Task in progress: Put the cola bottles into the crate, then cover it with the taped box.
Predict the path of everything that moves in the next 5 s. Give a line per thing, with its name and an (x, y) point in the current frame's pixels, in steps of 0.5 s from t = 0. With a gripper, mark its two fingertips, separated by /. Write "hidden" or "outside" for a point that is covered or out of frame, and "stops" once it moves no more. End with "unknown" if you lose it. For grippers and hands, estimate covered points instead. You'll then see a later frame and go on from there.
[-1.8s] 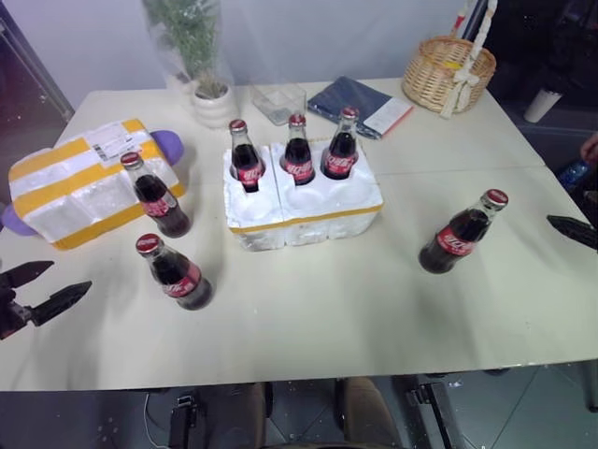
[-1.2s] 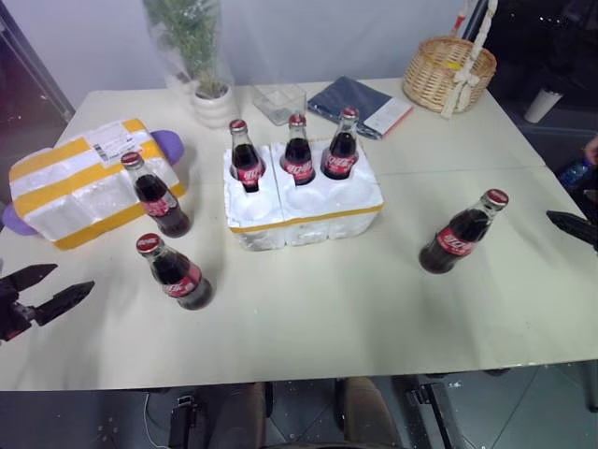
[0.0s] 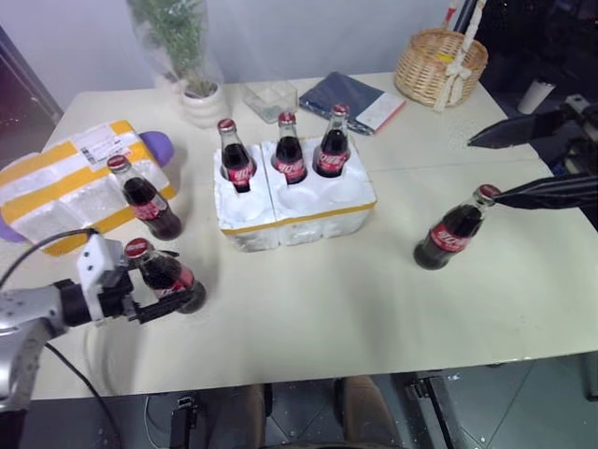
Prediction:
glass cola bottle: (175, 273) (168, 268) (211, 140) (275, 165) (302, 181) stops
glass cola bottle: (157, 197) (157, 197) (157, 197) (157, 197) (157, 197) (157, 197) (157, 197) (157, 196) (154, 192) (234, 122) (237, 147)
left gripper: (178, 254)/(196, 293) (189, 257)/(203, 285) (234, 146)/(252, 169) (290, 165)/(304, 191) (279, 165)/(293, 200) (174, 184)/(206, 213) (135, 193)/(170, 215) (158, 185)/(183, 206) (165, 186)/(187, 203) (252, 129)/(271, 148) (255, 154)/(270, 174)
right gripper: (492, 198)/(467, 143) (487, 205)/(462, 149) (466, 208)/(454, 155) (459, 209)/(457, 159) (443, 208)/(445, 160) (434, 206)/(435, 161) (434, 201)/(434, 156) (433, 194)/(434, 151) (437, 199)/(440, 155) (435, 203)/(440, 159) (438, 201)/(446, 158)

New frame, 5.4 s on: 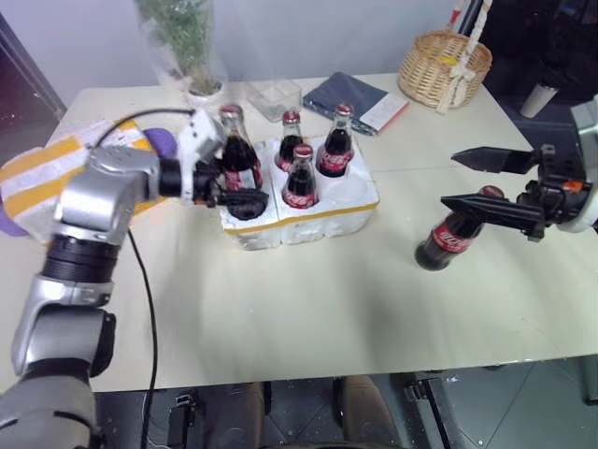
glass cola bottle: (240, 166) (249, 193) stops
glass cola bottle: (460, 235) (460, 235) (460, 235) (460, 235) (460, 235) (461, 228) (441, 198) (389, 144) (363, 147) (350, 171) (349, 179)
left gripper: (257, 174)/(269, 195) (255, 165)/(272, 198) (227, 149)/(233, 187) (270, 210)/(271, 254) (285, 201)/(287, 245) (288, 196)/(291, 240) (282, 192)/(287, 236) (269, 190)/(277, 233) (262, 189)/(272, 231) (255, 192)/(267, 233) (144, 207)/(176, 236)
right gripper: (440, 199)/(450, 157) (442, 204)/(453, 164) (455, 227)/(470, 191) (470, 275)/(498, 251) (448, 248)/(483, 238) (428, 229)/(461, 221) (406, 202)/(435, 192) (356, 157)/(382, 143) (331, 162)/(356, 148) (320, 184)/(342, 162) (372, 168)/(394, 138)

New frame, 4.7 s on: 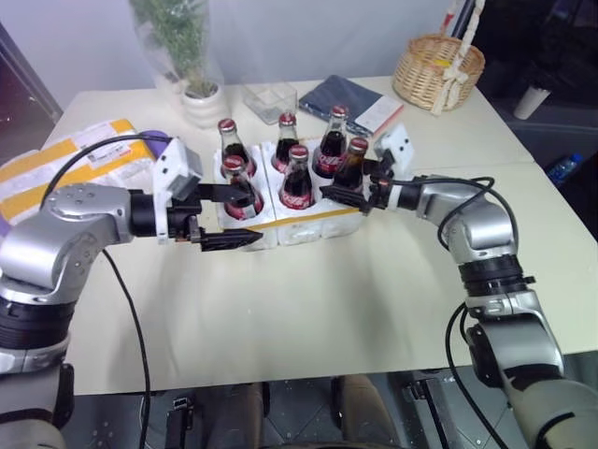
white foam box with yellow tape: (93, 183) (93, 183) (98, 179) (105, 173) (109, 170) (112, 168) (100, 180) (112, 185) (124, 189) (128, 183) (125, 116)
left gripper: (250, 195)/(263, 235) (73, 216)/(117, 237) (14, 222)/(57, 248) (37, 202)/(78, 232) (42, 196)/(84, 225) (48, 197)/(82, 220) (26, 217)/(59, 240) (38, 216)/(71, 241) (51, 216)/(84, 241) (54, 208)/(89, 234) (32, 140)/(63, 165)
right gripper: (319, 189)/(340, 161) (407, 155)/(430, 122) (446, 156)/(473, 127) (470, 164)/(501, 137) (477, 170)/(509, 145) (476, 171)/(508, 146) (471, 190)/(500, 165) (467, 198)/(493, 169) (464, 206)/(486, 173) (460, 209)/(481, 172) (453, 209)/(475, 174)

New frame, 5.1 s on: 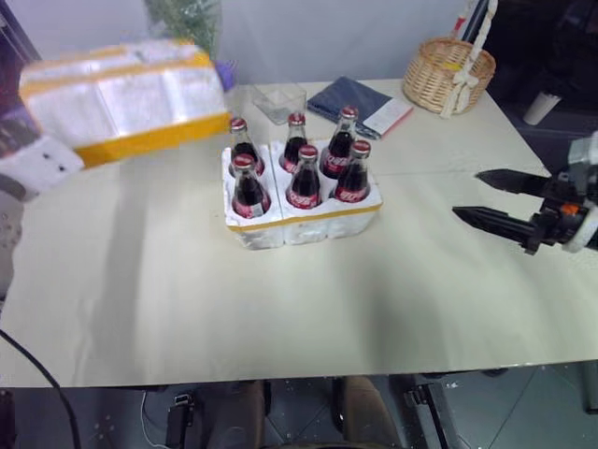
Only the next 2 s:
white foam box with yellow tape: (124, 103) (194, 28) (297, 94) (296, 139) (296, 156)
left gripper: (28, 126)/(58, 152) (73, 36)/(98, 65) (178, 89)/(196, 120) (179, 132)/(204, 176) (163, 168)/(195, 217)
right gripper: (452, 209)/(474, 175) (442, 207)/(462, 174) (444, 214)/(467, 182) (437, 213)/(460, 182) (436, 216)/(459, 185)

